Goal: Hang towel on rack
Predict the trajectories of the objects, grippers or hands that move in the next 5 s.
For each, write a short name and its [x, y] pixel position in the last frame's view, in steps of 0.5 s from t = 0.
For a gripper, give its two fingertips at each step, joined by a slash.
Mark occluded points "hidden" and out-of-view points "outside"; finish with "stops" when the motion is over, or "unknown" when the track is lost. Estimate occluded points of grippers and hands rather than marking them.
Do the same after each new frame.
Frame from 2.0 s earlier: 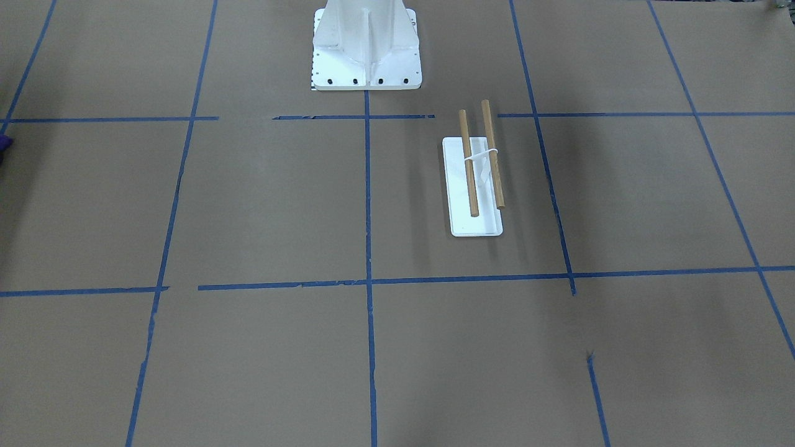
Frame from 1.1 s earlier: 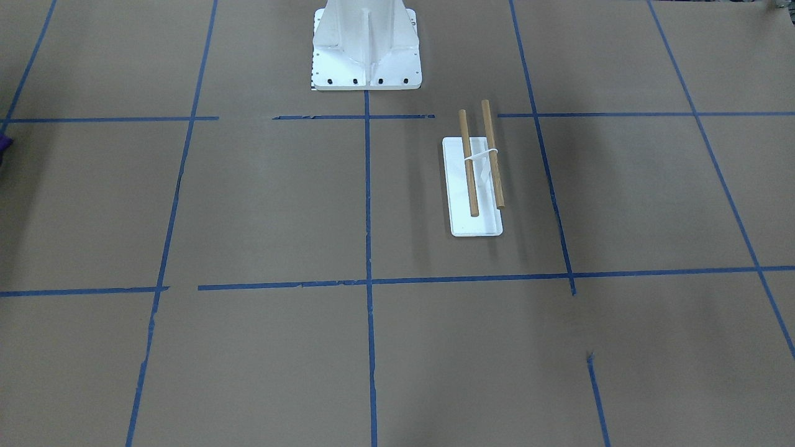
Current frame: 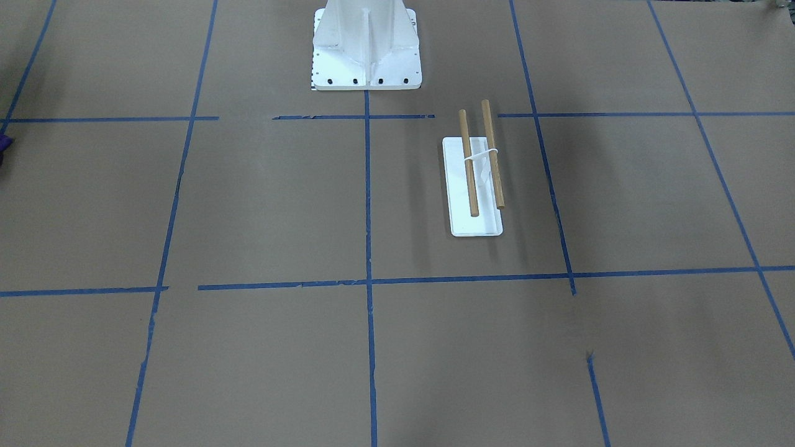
purple towel: [4, 147] [3, 146] [2, 144] hidden hidden hidden hidden [276, 225] [307, 209] [342, 187] [351, 175]
robot's left gripper: outside outside outside outside outside outside outside/[782, 190] [687, 209]/[650, 192] [517, 189]/[482, 174] [415, 171]/[375, 155] [390, 175]/[349, 161]
robot's right gripper: outside outside outside outside outside outside [38, 274]/[35, 276] [218, 215]/[215, 217] [323, 170]/[320, 172] [344, 148]/[342, 150] [349, 134]/[346, 137]

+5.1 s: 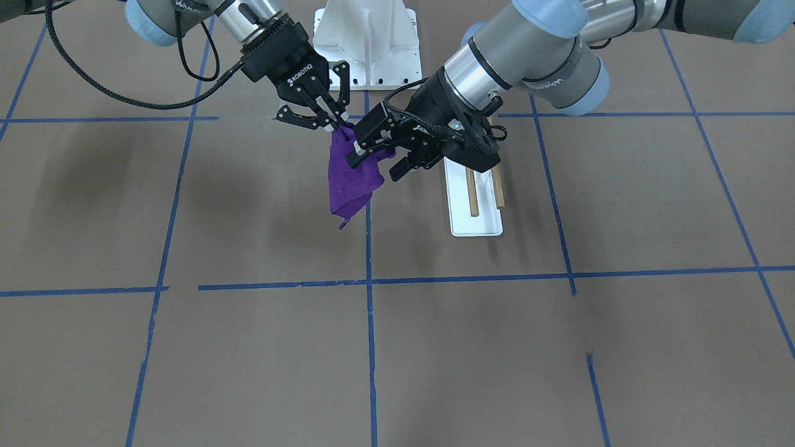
purple towel: [354, 171] [354, 170] [357, 171] [366, 177] [376, 184] [376, 178] [363, 155] [425, 154] [470, 156] [473, 164] [477, 172]
robot's left gripper: [388, 178]/[347, 164] [377, 178]/[350, 170] [361, 171]/[360, 171] [362, 160]/[360, 159] [369, 150]/[368, 149] [374, 144]/[373, 143] [365, 118]/[364, 118] [431, 113]/[430, 113] [508, 130]/[507, 130] [569, 150]/[568, 151] [580, 157]/[572, 162]
robot's right gripper: [351, 131]/[348, 134] [353, 129]/[350, 131] [354, 125]/[351, 128] [359, 91]/[325, 118] [279, 62]/[227, 87] [149, 86]/[84, 100] [6, 114]/outside outside outside stops

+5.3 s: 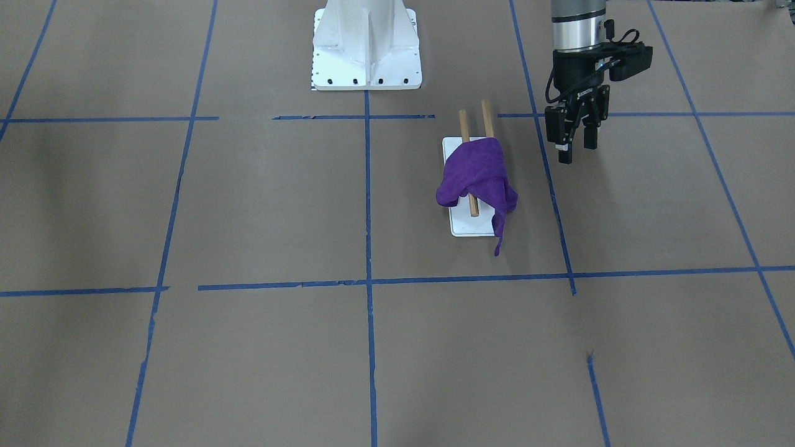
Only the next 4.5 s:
robot's left gripper: [586, 154]/[568, 165] [604, 148]/[565, 161] [692, 174]/[638, 181] outside/[761, 191] outside outside outside outside outside outside

